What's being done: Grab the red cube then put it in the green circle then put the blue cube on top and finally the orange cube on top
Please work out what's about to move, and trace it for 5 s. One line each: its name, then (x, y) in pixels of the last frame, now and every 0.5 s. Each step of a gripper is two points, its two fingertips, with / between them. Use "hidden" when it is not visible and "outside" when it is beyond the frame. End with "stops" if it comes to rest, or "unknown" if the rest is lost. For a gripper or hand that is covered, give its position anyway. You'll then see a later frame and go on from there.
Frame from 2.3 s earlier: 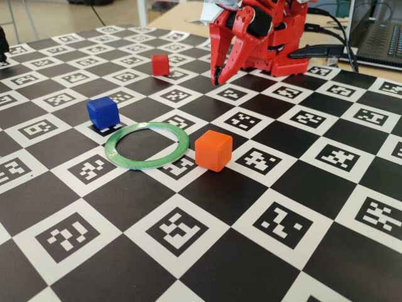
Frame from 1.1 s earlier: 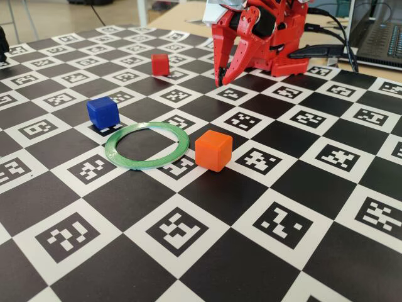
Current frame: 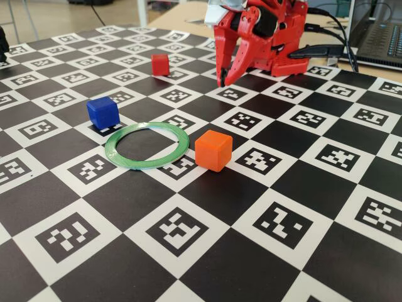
red robot gripper: (227, 85)/(221, 87) outside outside outside outside (147, 56)/(175, 45) (148, 69)/(176, 58) (144, 73)/(174, 62) (141, 74)/(174, 64) (138, 74)/(175, 67) (135, 73)/(176, 68)

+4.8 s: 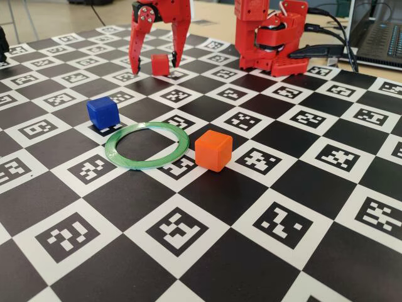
red cube: (160, 65) (160, 65) (160, 65) (165, 61) (169, 60) (172, 59) (173, 62) (165, 84) (158, 105) (155, 114) (151, 123)
red robot gripper: (136, 74)/(176, 68) (134, 72)/(176, 69) (141, 74)/(175, 70) (152, 70)/(178, 66) (155, 72)/(180, 64) (155, 75)/(181, 64) (154, 81)/(181, 68) (147, 102)/(175, 89) (140, 124)/(168, 109) (137, 132)/(165, 118) (135, 141)/(162, 126)

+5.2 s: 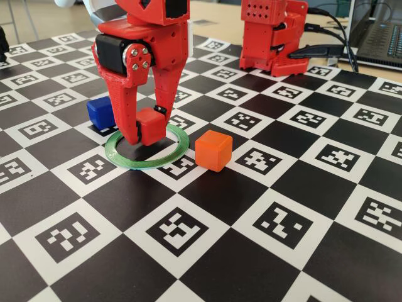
red cube: (150, 126) (147, 128) (145, 130) stops
red robot gripper: (134, 144)/(161, 129) (131, 145)/(158, 130) (129, 147)/(156, 132) (129, 150)/(157, 134) (122, 154)/(157, 134) (115, 150)/(157, 129) (100, 56)/(150, 49) (63, 38)/(120, 37) (62, 85)/(114, 74) (69, 116)/(120, 98) (70, 129)/(121, 109)

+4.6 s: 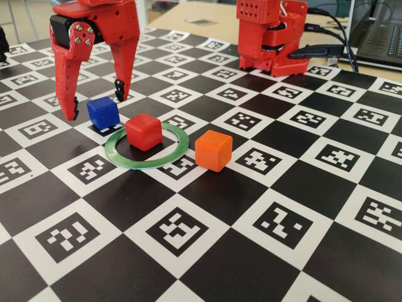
blue cube: (103, 113) (103, 113) (103, 113) (103, 113) (103, 114) (102, 114) (105, 70) (134, 21) (157, 28) (152, 68) (147, 93)
red robot gripper: (71, 121)/(121, 101) (70, 131)/(121, 111) (68, 130)/(120, 112) (69, 131)/(119, 114) (78, 130)/(119, 116) (88, 130)/(118, 117) (90, 87)/(121, 75) (114, 38)/(147, 33) (137, 46)/(168, 37) (134, 88)/(163, 75) (130, 114)/(158, 99)

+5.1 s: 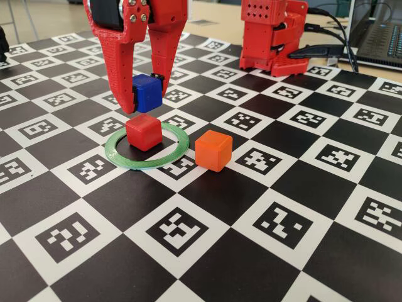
blue cube: (146, 94) (145, 97) (145, 103) (145, 109) stops
red robot gripper: (129, 114)/(158, 99) (128, 117)/(157, 102) (129, 124)/(157, 109) (126, 127)/(159, 110) (117, 122)/(164, 102) (124, 69)/(182, 59) (190, 88)/(247, 74) (177, 161)/(231, 135) (174, 170)/(229, 141) (175, 178)/(226, 145) (175, 181)/(221, 146)

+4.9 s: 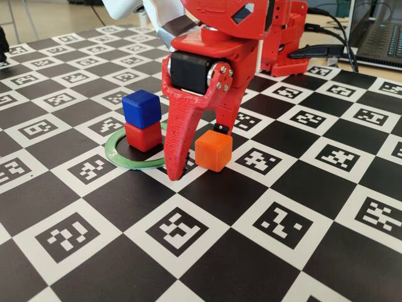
orange cube: (214, 151) (214, 151) (214, 151) (215, 149) (187, 91) (154, 48) (125, 49) (138, 64) (133, 74) (137, 78) (140, 81)
red robot gripper: (175, 181)/(221, 146) (178, 181)/(221, 146) (184, 179)/(222, 147) (198, 170)/(222, 147) (168, 108)/(197, 92) (132, 62)/(166, 52) (102, 63)/(139, 54) (116, 78)/(151, 67) (112, 89)/(147, 77) (115, 92)/(149, 80) (119, 97)/(152, 84)

